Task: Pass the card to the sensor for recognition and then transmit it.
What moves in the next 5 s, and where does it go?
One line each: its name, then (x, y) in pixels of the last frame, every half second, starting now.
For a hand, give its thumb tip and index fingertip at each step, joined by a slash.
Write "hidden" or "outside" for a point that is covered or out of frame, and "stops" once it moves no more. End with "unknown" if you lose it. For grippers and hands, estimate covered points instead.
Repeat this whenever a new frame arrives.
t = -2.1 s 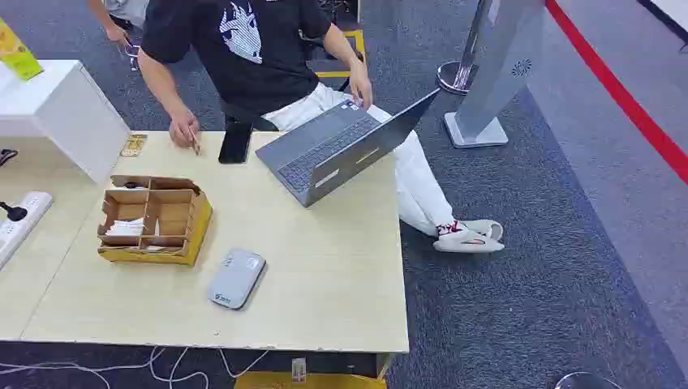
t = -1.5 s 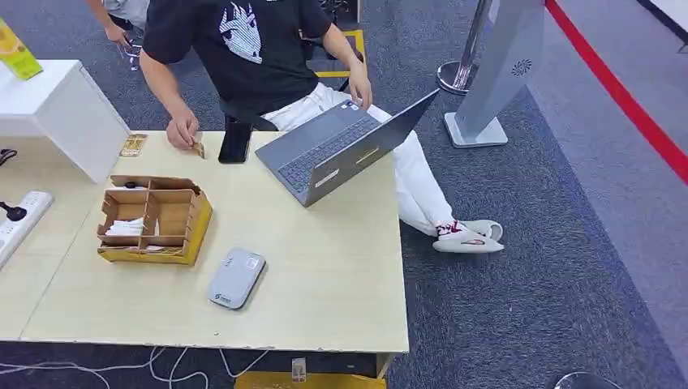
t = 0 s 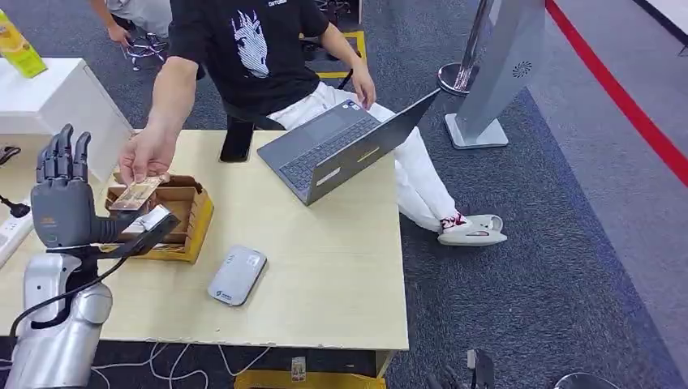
yellow printed card: (135, 194) (122, 190) (124, 193) (185, 230) (234, 263) (231, 274) (231, 272) (232, 270) (213, 234) (153, 205) (136, 203)
left robot hand: (143, 208)/(86, 133) (130, 196)/(96, 162) (131, 194)/(117, 192) (192, 233)/(180, 225) (239, 267)/(230, 253) (239, 279)/(231, 263) (239, 277)/(231, 260) (240, 276)/(232, 259) (220, 239)/(207, 226) (160, 210)/(138, 204) (144, 206)/(122, 200)
human hand on the left: (140, 179)/(127, 182) (140, 154)/(137, 166) (146, 133)/(150, 153) (176, 134)/(177, 148) (200, 134)/(199, 144) (200, 134)/(199, 144) (200, 133)/(199, 143) (200, 131)/(199, 141) (197, 132)/(197, 142) (183, 154)/(159, 169) (159, 182)/(132, 186)
human hand on the right: (359, 99)/(368, 107) (360, 98)/(368, 107) (361, 97)/(369, 106) (365, 90)/(372, 100) stops

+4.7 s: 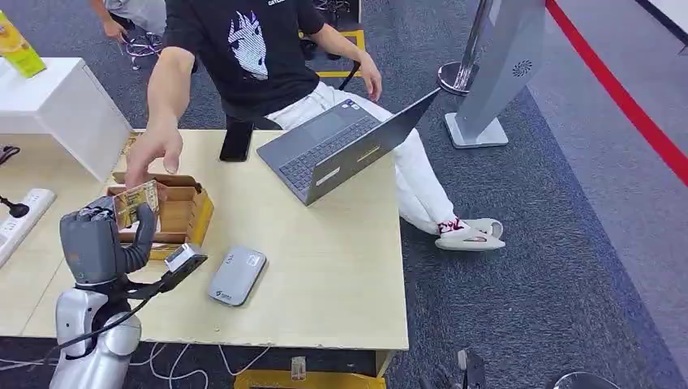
yellow printed card: (138, 203) (134, 203) (154, 192) (174, 180) (193, 169) stops
left robot hand: (144, 207)/(122, 201) (144, 205)/(122, 200) (159, 225)/(139, 202) (174, 245)/(157, 204) (189, 265)/(175, 206) (184, 265)/(172, 206) (178, 263)/(169, 204) (174, 256)/(165, 203) (170, 243)/(162, 219) (164, 236)/(157, 228) (167, 241)/(159, 227)
human hand on the left: (172, 170)/(132, 187) (151, 190)/(132, 186) (166, 179)/(151, 180) (182, 167)/(169, 174) (198, 156)/(188, 168) stops

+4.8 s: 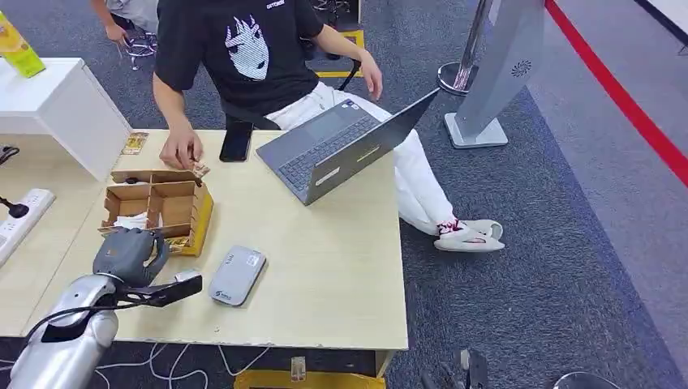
yellow printed card: hidden hidden hidden hidden hidden hidden hidden hidden (179, 229) (179, 220) (179, 207)
left robot hand: (160, 236)/(153, 234) (177, 248)/(169, 217) (191, 258)/(181, 203) (187, 260)/(178, 205) (183, 263)/(175, 206) (181, 262)/(174, 208) (183, 252)/(176, 214) (179, 236)/(174, 226) (179, 230)/(172, 220) (178, 218)/(171, 209) (174, 203)/(167, 195)
human hand on the left: (198, 157)/(190, 168) (198, 157)/(190, 168) (198, 157)/(190, 168) (198, 157)/(190, 168) (198, 157)/(190, 168) (195, 158)/(187, 170) (182, 164)/(169, 180) (179, 165)/(165, 183) (180, 165)/(165, 183) (181, 173)/(165, 188) (181, 187)/(163, 196)

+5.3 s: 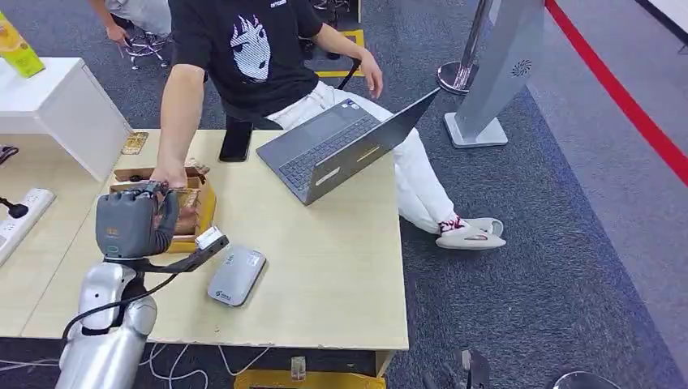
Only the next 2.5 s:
yellow printed card: (178, 199) (172, 191) (169, 187) (173, 154) (184, 129) (195, 138)
human hand on the left: (181, 194)/(162, 201) (182, 190)/(164, 198) (182, 187)/(165, 195) (182, 152)/(167, 163) (191, 122)/(178, 136) (203, 132)/(191, 141)
human hand on the right: (370, 85)/(376, 97) (370, 84)/(375, 96) (370, 84)/(376, 95) (346, 54)/(354, 62) (322, 24)/(330, 30) (320, 24)/(329, 30)

